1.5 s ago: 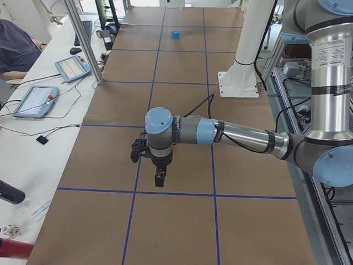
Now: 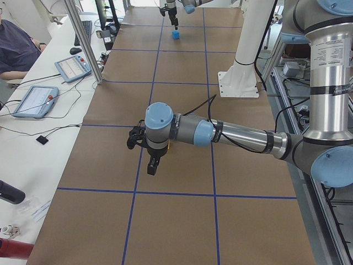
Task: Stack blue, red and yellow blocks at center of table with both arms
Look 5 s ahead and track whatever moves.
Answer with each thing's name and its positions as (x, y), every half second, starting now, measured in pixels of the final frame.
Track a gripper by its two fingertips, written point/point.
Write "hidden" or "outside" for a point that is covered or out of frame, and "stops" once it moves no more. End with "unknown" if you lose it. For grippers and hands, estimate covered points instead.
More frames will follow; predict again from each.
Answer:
blue block: (175, 35) (175, 35) (175, 35) (169, 36) (163, 38) (161, 48) (165, 68) (167, 72) (169, 76) (171, 79) (170, 81)
robot's right gripper: (178, 32)/(174, 28) (178, 35)/(175, 30) (178, 37)/(175, 33) (174, 36)/(172, 34) (163, 33)/(162, 31) (163, 52)/(163, 48) (166, 74)/(166, 70) (169, 79)/(169, 75) (170, 80)/(170, 76) (172, 82)/(172, 78) (171, 82)/(171, 75)

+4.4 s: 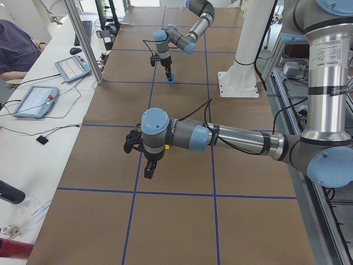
red block: hidden hidden hidden hidden (171, 131) (171, 131) (171, 131) (171, 131) (170, 116) (170, 100) (169, 84)
robot's left gripper: (150, 175)/(157, 157) (149, 175)/(156, 157) (144, 158)/(149, 141) (159, 129)/(156, 115) (170, 122)/(165, 111) (170, 130)/(166, 119) (173, 133)/(169, 123) (172, 136)/(169, 126) (172, 134)/(169, 127) (173, 119)/(171, 113) (168, 84)/(167, 79)
robot's right gripper: (171, 82)/(171, 77) (172, 83)/(171, 76) (162, 72)/(162, 66) (151, 53)/(152, 47) (151, 45)/(150, 39) (150, 43)/(150, 37) (150, 43)/(150, 37) (150, 43)/(150, 36) (150, 42)/(150, 36) (149, 41)/(149, 34) (150, 38)/(150, 32)

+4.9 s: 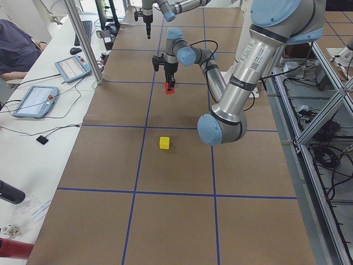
red block: (169, 88) (169, 72) (169, 72) (169, 74) stops
robot's left gripper: (169, 90)/(168, 85) (169, 74)/(168, 69) (167, 77)/(166, 72) (169, 78)/(168, 73) (170, 77)/(168, 73) (170, 78)/(168, 73) (170, 78)/(168, 73) (170, 78)/(168, 74) (170, 79)/(168, 72) (170, 73)/(168, 64) (172, 80)/(172, 71)
robot's right gripper: (150, 40)/(150, 33) (151, 25)/(150, 20) (159, 12)/(158, 8) (164, 11)/(163, 7) stops

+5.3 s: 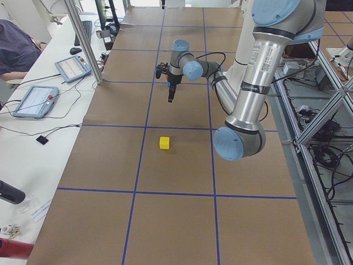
yellow block: (164, 143) (164, 143) (164, 143) (164, 143) (164, 143) (164, 143) (164, 143) (164, 141) (165, 132) (165, 122) (165, 103)
robot's left gripper: (170, 100)/(172, 91) (165, 133)/(168, 121) (160, 145)/(164, 134) (158, 148)/(162, 136) (158, 150)/(162, 139) (158, 150)/(161, 139) (159, 149)/(161, 138) (162, 149)/(163, 138) (163, 148)/(164, 140) (165, 130)/(165, 123) (159, 92)/(160, 86)

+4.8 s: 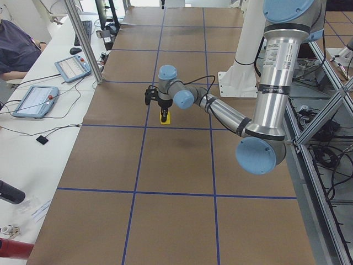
yellow block: (165, 118) (165, 88) (166, 61) (167, 65) (168, 68) stops
robot's left gripper: (162, 112)/(162, 106) (162, 76)/(162, 71) (166, 65)/(165, 61) (167, 69)/(165, 64) (168, 72)/(166, 68) (170, 73)/(168, 68) (170, 72)/(169, 68) (170, 73)/(168, 68) (170, 73)/(168, 68) (169, 73)/(167, 66) (168, 71)/(165, 63)

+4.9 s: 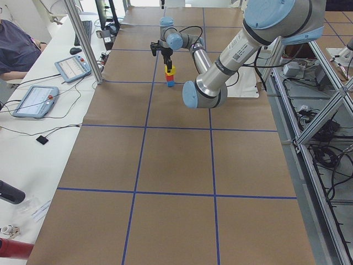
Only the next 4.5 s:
robot's left gripper: (169, 73)/(166, 65) (168, 74)/(166, 64) (161, 104)/(165, 93) (139, 150)/(148, 135) (140, 178)/(149, 161) (141, 186)/(150, 169) (141, 190)/(149, 172) (141, 192)/(148, 172) stops
robot's right gripper: (163, 10)/(162, 6) (163, 8)/(162, 4) (164, 9)/(163, 4) (164, 10)/(164, 5) (165, 9)/(165, 5) (166, 4)/(168, 1) (169, 4)/outside stops

